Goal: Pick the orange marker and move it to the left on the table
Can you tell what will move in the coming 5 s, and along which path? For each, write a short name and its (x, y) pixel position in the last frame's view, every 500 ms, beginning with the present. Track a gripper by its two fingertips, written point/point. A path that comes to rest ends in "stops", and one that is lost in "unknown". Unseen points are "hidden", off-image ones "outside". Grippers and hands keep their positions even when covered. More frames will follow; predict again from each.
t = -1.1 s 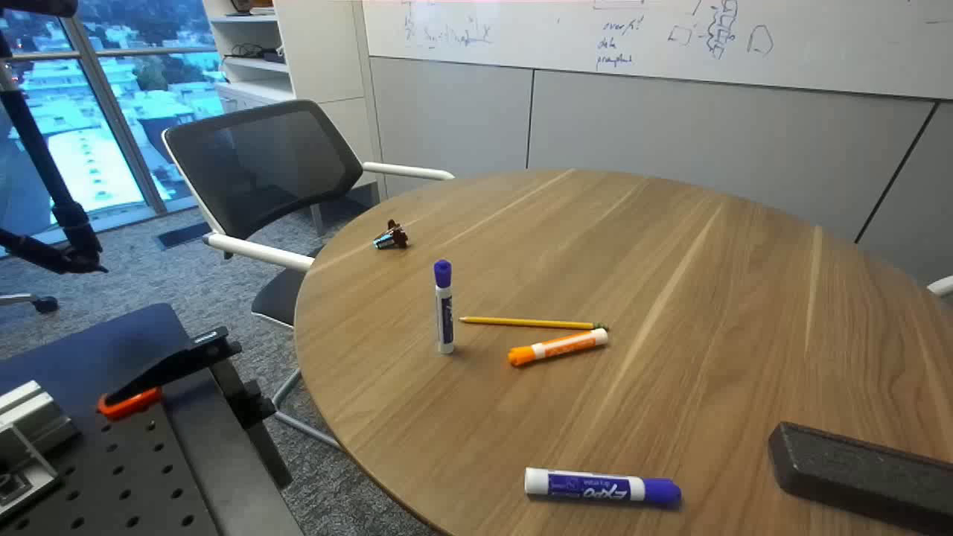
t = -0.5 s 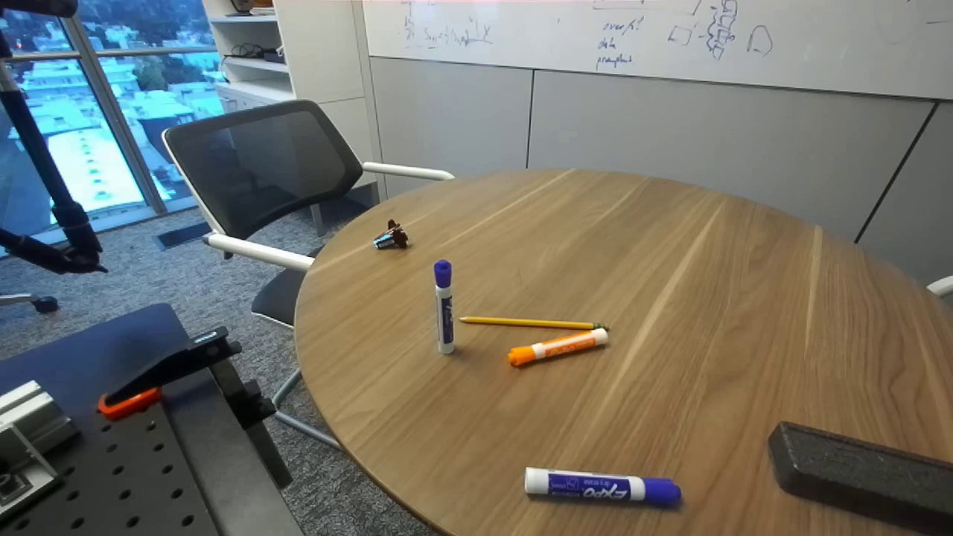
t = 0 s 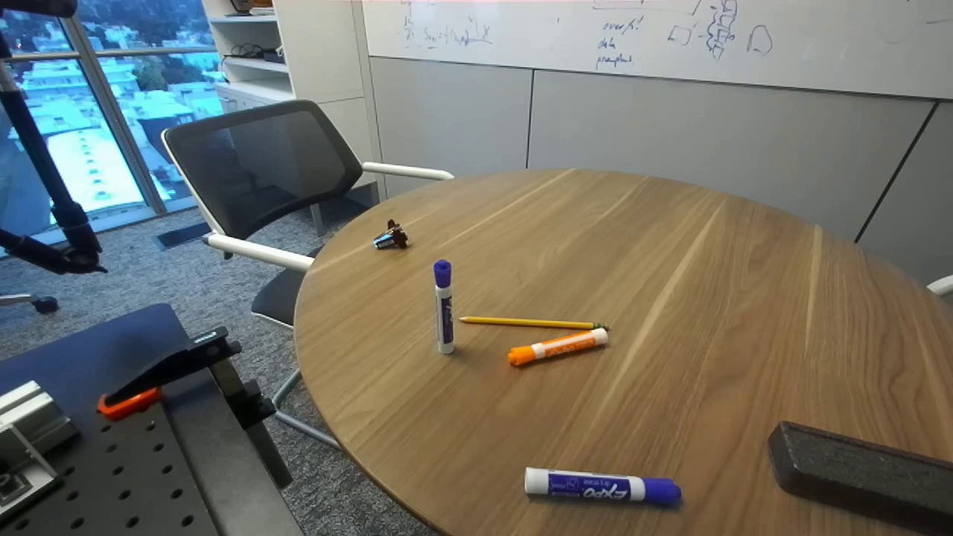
orange marker: (558, 347) (558, 347) (558, 347) (558, 347) (558, 347) (558, 347) (560, 349) (585, 338) (552, 273) (410, 233) (361, 244)
gripper: outside outside/(438, 14) (621, 231)/(552, 210) (623, 318)/(558, 285) (593, 370)/(537, 329) (584, 384)/(536, 340) (567, 380)/(540, 353) (565, 367)/(554, 356) (591, 275)/(575, 267) (408, 238)/(396, 236) (341, 262)/(331, 263)

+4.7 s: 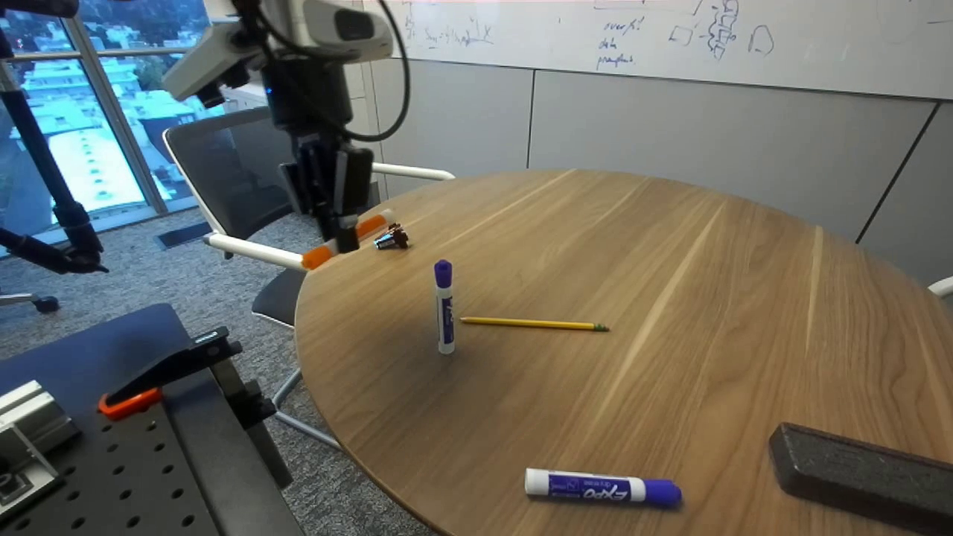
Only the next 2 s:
orange marker: (347, 240) (368, 247) (381, 257) (393, 267) (404, 275)
gripper: (355, 249)/(344, 248) (368, 256)/(358, 257) (409, 283)/(399, 284) (414, 284)/(398, 285) (431, 265)/(389, 268)

